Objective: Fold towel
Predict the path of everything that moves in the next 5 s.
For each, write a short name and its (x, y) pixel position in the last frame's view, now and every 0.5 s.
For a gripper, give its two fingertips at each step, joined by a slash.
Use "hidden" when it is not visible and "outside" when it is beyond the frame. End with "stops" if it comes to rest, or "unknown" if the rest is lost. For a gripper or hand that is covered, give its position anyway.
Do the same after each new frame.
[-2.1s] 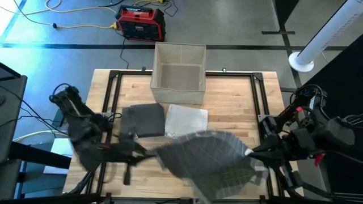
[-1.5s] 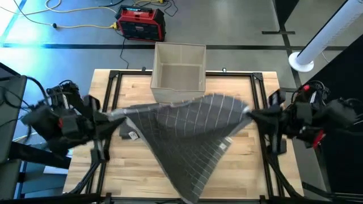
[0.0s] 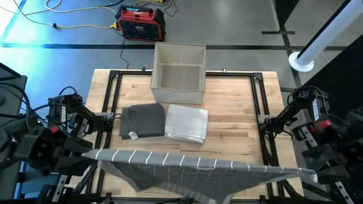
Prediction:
grey checked towel: (196, 175) (196, 162) (197, 157) (199, 156) (199, 148) (200, 144) (196, 145) (193, 155) (194, 159) stops
left gripper: (95, 160)/(95, 156) (134, 141)/(134, 138) (166, 129)/(165, 126) (177, 116)/(178, 114) (176, 93)/(177, 90) (177, 79)/(178, 77) (170, 90)/(171, 89) (161, 127)/(162, 126) (154, 149)/(157, 147) (152, 155)/(157, 151) (150, 161)/(158, 155)
right gripper: (311, 175)/(311, 178) (275, 142)/(275, 145) (250, 124)/(250, 126) (247, 119)/(247, 122) (248, 109)/(248, 111) (249, 102)/(249, 104) (246, 117)/(246, 119) (234, 156)/(234, 158) (227, 177)/(227, 181) (224, 173)/(226, 181) (221, 169)/(225, 181)

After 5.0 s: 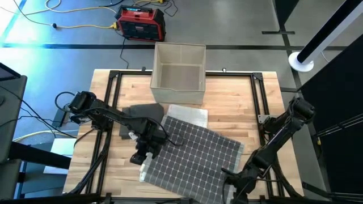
left gripper: (150, 161)/(158, 155) (155, 152)/(161, 146) (152, 163)/(156, 161) (153, 158)/(157, 156) (155, 148)/(160, 146) (156, 137)/(163, 135) (156, 134)/(162, 132) (155, 132)/(159, 131) (154, 132)/(156, 131) (151, 132)/(153, 131) (149, 132)/(150, 131)
right gripper: (221, 169)/(225, 181) (233, 164)/(233, 176) (233, 167)/(233, 171) (232, 158)/(232, 162) (231, 145)/(232, 151) (230, 132)/(232, 140) (230, 132)/(232, 139) (230, 136)/(231, 140) stops

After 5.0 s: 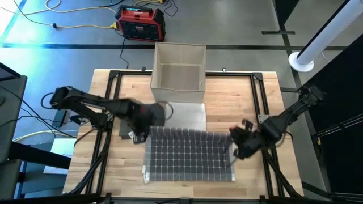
grey checked towel: (189, 155) (190, 165) (190, 169) (191, 169) (191, 169) (193, 162) (194, 156) (193, 156) stops
left gripper: (149, 132)/(150, 131) (147, 163)/(149, 161) (146, 171)/(151, 166) (146, 167)/(151, 163) (147, 164)/(150, 161) (156, 153)/(158, 151) (163, 145)/(165, 143) (164, 144)/(166, 142) (165, 143)/(167, 142) (166, 141)/(168, 140) (167, 138)/(168, 137)
right gripper: (231, 138)/(232, 140) (231, 167)/(231, 169) (224, 166)/(232, 177) (223, 161)/(229, 175) (221, 157)/(223, 171) (214, 147)/(214, 156) (208, 138)/(206, 144) (205, 137)/(204, 144) (202, 136)/(201, 144) (200, 136)/(198, 144) (197, 139)/(197, 142)

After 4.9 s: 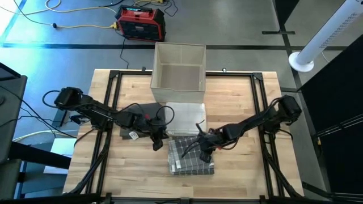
grey checked towel: (191, 156) (217, 159) (226, 143) (228, 129) (229, 124) stops
left gripper: (167, 138)/(168, 137) (162, 142)/(163, 141) (161, 142)/(163, 141) (162, 142)/(163, 141) (163, 138)/(164, 137) (156, 127)/(157, 125) (142, 111)/(143, 110) (133, 102)/(133, 100) (131, 105)/(131, 104) (130, 118)/(130, 116) (136, 122)/(136, 120)
right gripper: (197, 139)/(197, 142) (213, 149)/(213, 152) (219, 136)/(219, 138) (220, 123)/(220, 125) (220, 112)/(220, 115) (226, 104)/(226, 107) (237, 97)/(237, 99) (243, 96)/(243, 97) (242, 102)/(242, 104) (239, 109)/(239, 111) (234, 113)/(234, 115)

